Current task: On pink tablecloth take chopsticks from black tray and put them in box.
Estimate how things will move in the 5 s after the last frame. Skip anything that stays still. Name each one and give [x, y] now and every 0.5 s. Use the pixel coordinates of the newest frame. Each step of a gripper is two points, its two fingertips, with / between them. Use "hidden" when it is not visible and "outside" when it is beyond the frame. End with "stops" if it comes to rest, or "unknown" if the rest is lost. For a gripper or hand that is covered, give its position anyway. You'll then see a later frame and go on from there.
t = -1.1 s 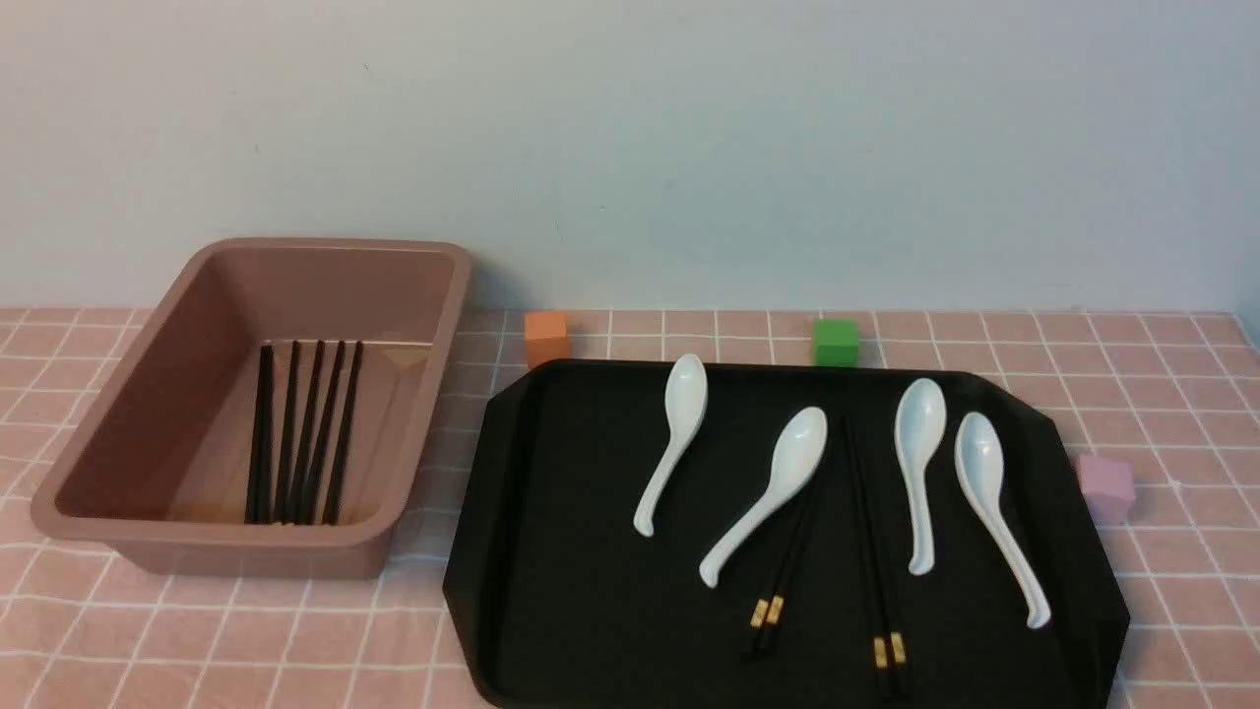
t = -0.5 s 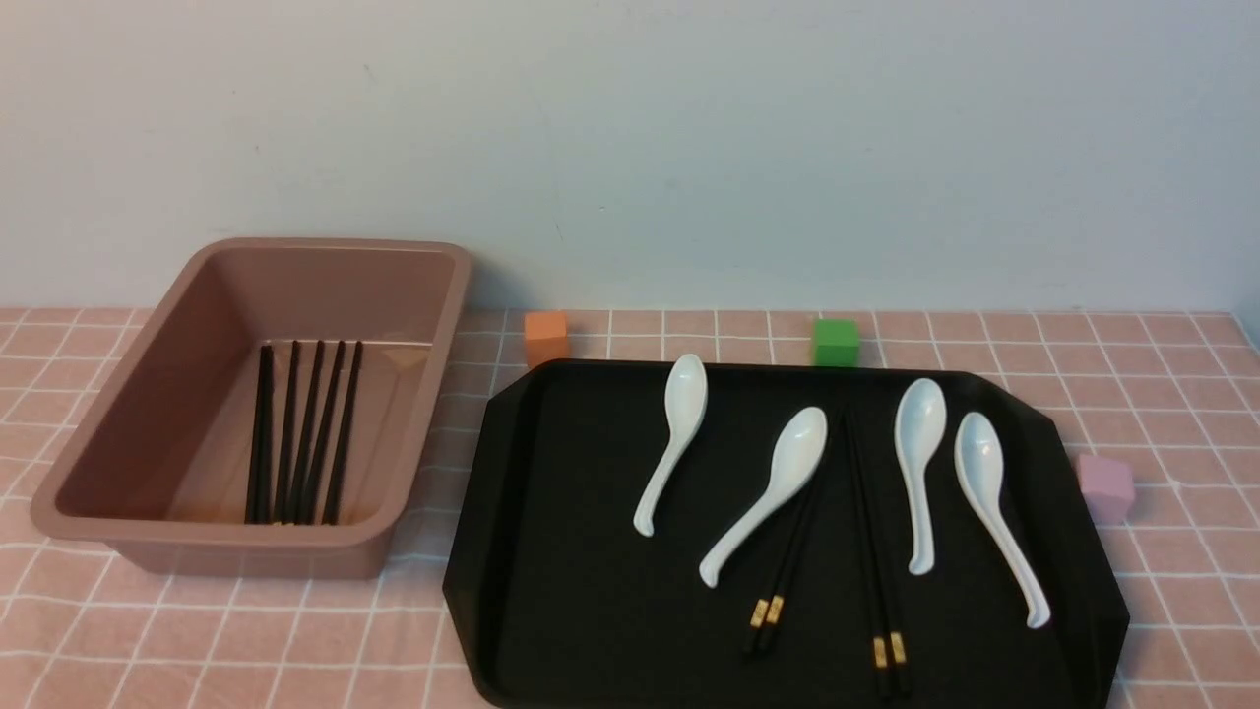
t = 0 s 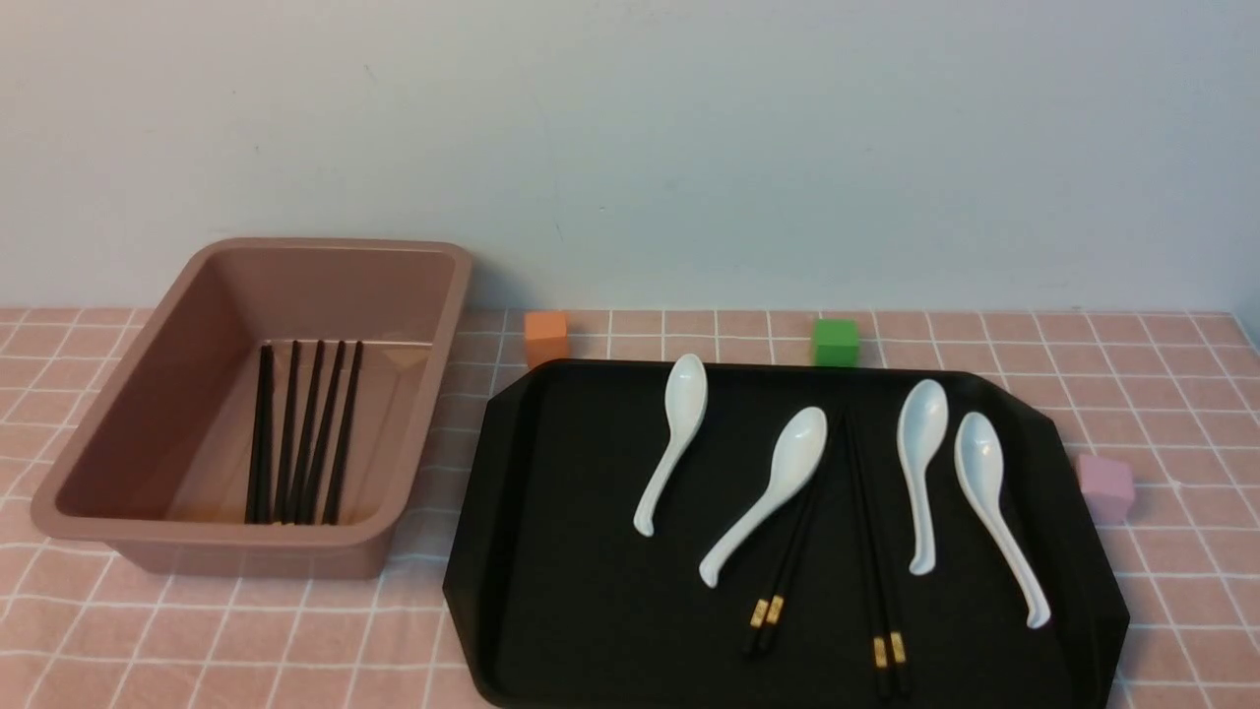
black chopstick with gold band: [866, 557] [866, 557] [866, 557] [866, 557] [865, 557] [862, 557] [859, 557] [868, 523] [772, 382] [446, 276] [336, 394]
black chopstick with gold band: [876, 555] [876, 555] [876, 555] [876, 555] [875, 555] [872, 555] [869, 555] [877, 521] [782, 381] [452, 276] [333, 394]
black chopstick with gold band: [787, 540] [787, 540] [787, 540] [787, 540] [787, 540] [787, 540] [787, 540] [759, 551] [734, 557] stops
white soup spoon: [772, 492] [772, 492] [772, 492] [772, 492] [772, 492] [772, 492] [772, 492] [698, 491] stops
robot's right gripper: outside outside outside [1233, 651]/[1236, 650] [883, 642]/[929, 635] [847, 638]/[913, 627] [850, 630]/[909, 624] [880, 632]/[904, 627] [891, 486]/[917, 482] [368, 349]/[394, 340] [313, 393]/[375, 371]

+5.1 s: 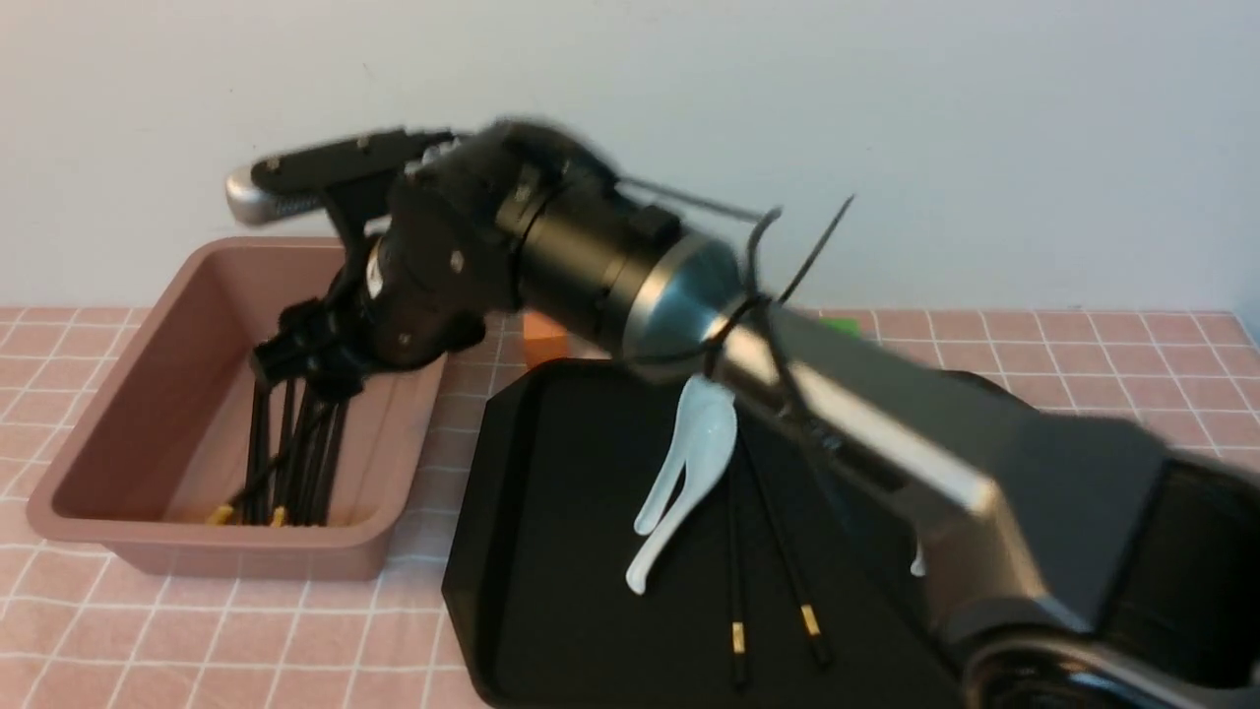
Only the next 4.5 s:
robot's right gripper: [316, 369]/[396, 338] [504, 130]/[509, 128] [869, 370]/[869, 369] [1083, 418]/[1083, 418] outside outside stops

